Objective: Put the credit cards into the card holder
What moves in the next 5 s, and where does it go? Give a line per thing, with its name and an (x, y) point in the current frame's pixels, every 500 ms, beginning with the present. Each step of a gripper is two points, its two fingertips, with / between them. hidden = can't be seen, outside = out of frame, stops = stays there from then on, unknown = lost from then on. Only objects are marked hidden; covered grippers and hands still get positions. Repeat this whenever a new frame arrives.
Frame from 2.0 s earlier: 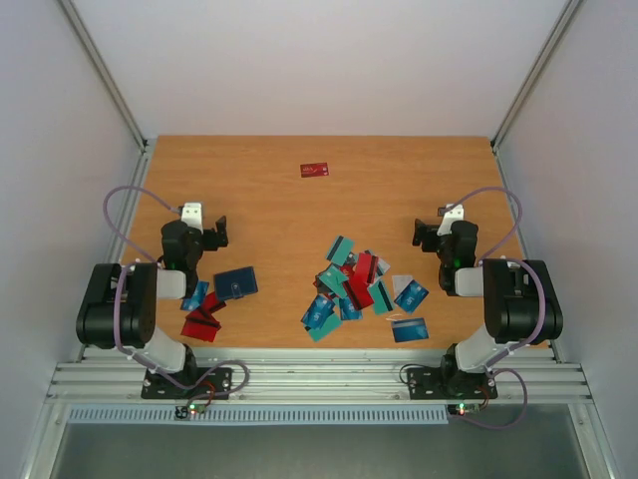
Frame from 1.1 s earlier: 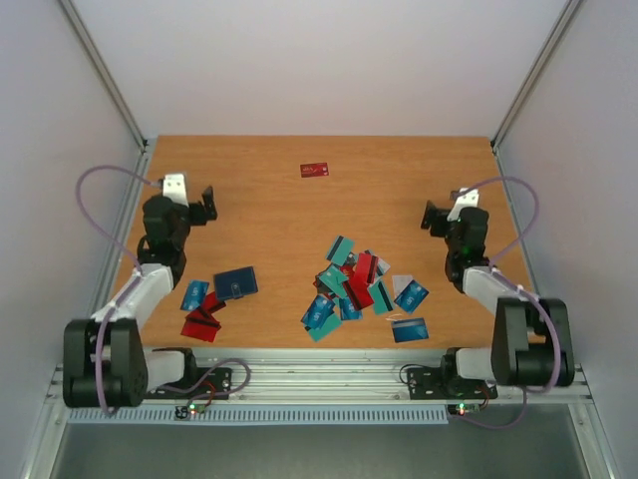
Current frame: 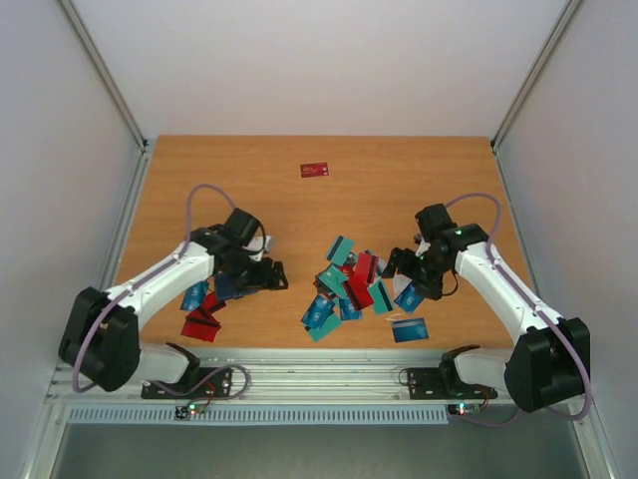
navy card holder: (235, 283) (235, 283) (235, 283) (235, 283) (235, 283) (253, 279) (275, 274) (284, 284) (284, 281) (296, 264) (292, 263)
robot's left gripper: (264, 287)/(289, 287) (284, 293)/(309, 304) (221, 276)/(252, 273) (227, 283)/(243, 278) (236, 289)/(244, 287) (253, 283)/(257, 282) (282, 267)/(285, 267) (286, 260)/(288, 261) (286, 257)/(288, 258) (293, 237)/(295, 240) (295, 232)/(297, 235)
robot's right gripper: (381, 282)/(413, 286) (376, 295)/(406, 299) (376, 297)/(407, 301) (380, 303)/(412, 307) (380, 300)/(412, 303) (378, 291)/(410, 293) (353, 270)/(379, 273) (318, 269)/(337, 266) (302, 268)/(316, 263) (303, 261)/(318, 260) (311, 257)/(321, 267)

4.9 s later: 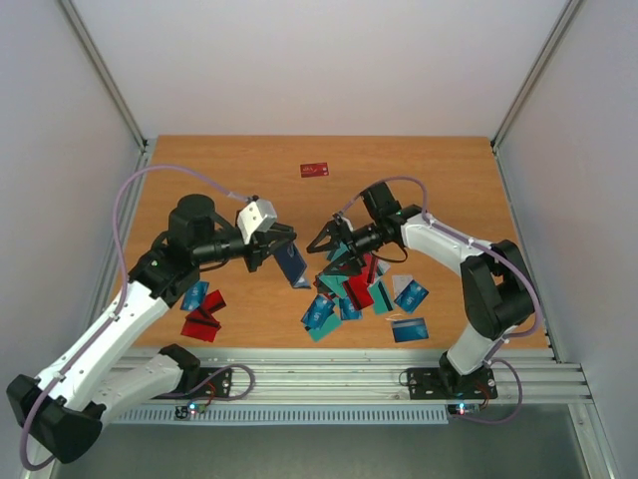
navy card holder: (292, 264) (295, 251) (295, 246) (295, 241) (294, 245) (297, 263) (294, 277) (289, 272) (284, 269) stops
robot's left gripper: (295, 232)/(296, 236) (298, 216)/(299, 220) (301, 206)/(303, 210) (300, 203)/(301, 206) (290, 212)/(293, 216) (250, 223)/(281, 243) (276, 236)/(298, 242) (282, 249)/(300, 250) (278, 263)/(297, 264) (275, 267)/(295, 268) (269, 262)/(282, 263)
robot's right gripper: (311, 257)/(322, 267) (310, 253)/(318, 269) (299, 238)/(300, 258) (301, 235)/(300, 241) (301, 244)/(302, 245) (303, 240)/(304, 240) (305, 266)/(306, 266) (301, 262)/(302, 262) (297, 258)/(298, 258) (297, 259)/(298, 259) (302, 264)/(303, 264)

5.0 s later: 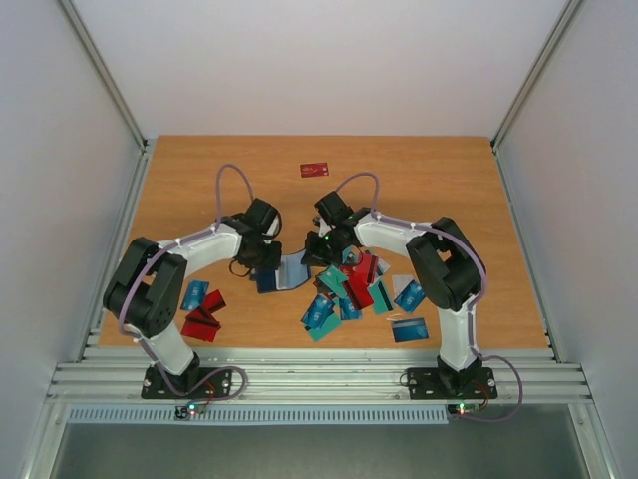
robot's left gripper: (268, 262)/(281, 263) (268, 262)/(276, 262) (269, 269)/(273, 269) (272, 271)/(276, 271) (272, 269)/(276, 269) (260, 265)/(265, 264) (271, 263)/(276, 262) (278, 265)/(282, 264) (291, 266)/(294, 265) (308, 276)/(312, 277) (314, 299)/(323, 303)
robot's right gripper: (302, 264)/(303, 264) (301, 268)/(310, 267) (298, 266)/(310, 263) (287, 274)/(298, 273) (277, 276)/(286, 276) (268, 278)/(277, 279) (265, 276)/(275, 277) (272, 277)/(284, 277) (274, 267)/(288, 267) (325, 270)/(344, 268) (351, 307)/(372, 305)

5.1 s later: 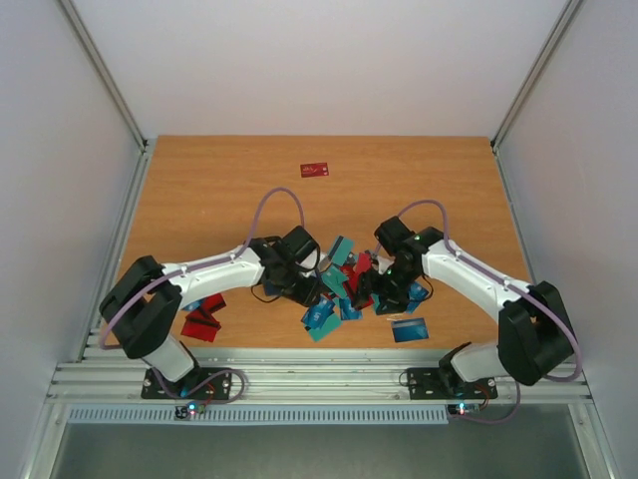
blue VIP credit card: (318, 312) (324, 323) (330, 336) (333, 338) (334, 337) (334, 337) (333, 337) (332, 337) (332, 335) (329, 320) (322, 298)
teal credit card with black stripe: (323, 324) (325, 330) (328, 337) stops
robot's left gripper: (311, 298)/(321, 304) (313, 307)/(328, 314) (331, 325)/(344, 331) (310, 331)/(325, 337) (316, 333)/(326, 338) (330, 332)/(334, 334) (333, 337)/(337, 338) (335, 337)/(339, 338) (335, 335)/(340, 337) (308, 298)/(324, 304) (288, 288)/(298, 294)
robot's right gripper: (353, 311)/(373, 309) (356, 321)/(375, 320) (363, 333)/(383, 336) (349, 338)/(369, 344) (335, 346)/(355, 350) (335, 352)/(353, 356) (329, 351)/(342, 354) (330, 351)/(336, 352) (334, 352)/(334, 352) (331, 336)/(331, 336) (326, 317)/(326, 317)

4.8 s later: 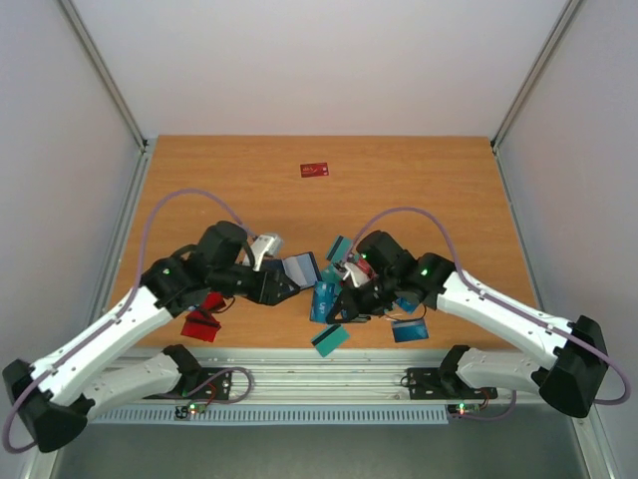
blue VIP credit card: (324, 302) (318, 291) (312, 280) (308, 272) (289, 271) (267, 278) (264, 279) (267, 283) (268, 285) stops
robot's left gripper: (287, 286)/(301, 292) (293, 277)/(298, 282) (298, 275)/(300, 277) (305, 269)/(305, 269) (286, 272)/(286, 272) (266, 273)/(266, 273) (265, 275)/(265, 275) (268, 280)/(268, 280) (270, 282)/(270, 282) stops
robot's right gripper: (328, 323)/(328, 323) (325, 311)/(325, 311) (323, 301)/(323, 301) (320, 294)/(320, 285) (316, 285)/(329, 280) (292, 270)/(304, 267) (288, 266)/(300, 264) (290, 274)/(303, 273) (284, 273)/(294, 274) (292, 278)/(303, 277) (290, 277)/(300, 277)

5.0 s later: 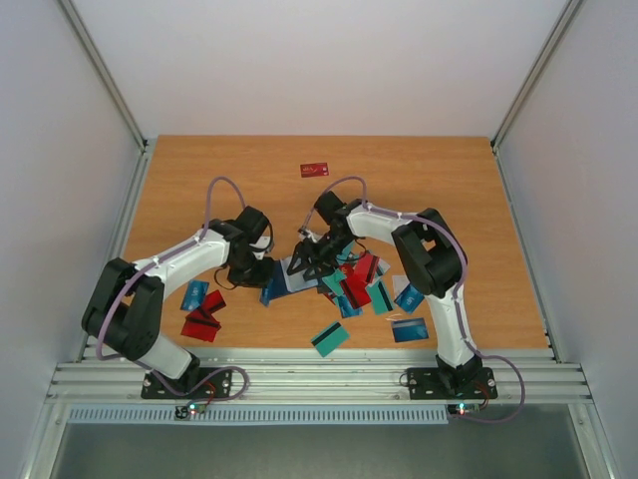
navy card holder: (291, 276) (291, 276) (289, 276) (288, 276) (288, 276) (288, 276) (288, 276) (285, 276) (279, 275) stops
blue VIP credit card: (266, 289) (265, 288) (258, 280) (254, 287) (255, 287) (256, 287) (258, 276) (256, 264) (254, 251) (258, 247) (262, 250)
robot's left gripper: (269, 286)/(269, 286) (268, 286)/(268, 286) (258, 272)/(258, 272) (254, 283)/(254, 283) (257, 283)/(257, 283) (257, 284)/(257, 284) (262, 272)/(262, 272) (251, 261)/(251, 261) (253, 248)/(253, 248) (258, 244)/(258, 244) (264, 245)/(264, 245)
robot's right gripper: (290, 277)/(300, 277) (285, 274)/(293, 275) (270, 265)/(278, 267) (283, 263)/(293, 262) (292, 279)/(304, 277) (284, 280)/(294, 278) (275, 279)/(284, 278) (269, 273)/(277, 274) (264, 268)/(272, 270) (262, 273)/(269, 275) (262, 274)/(271, 276)

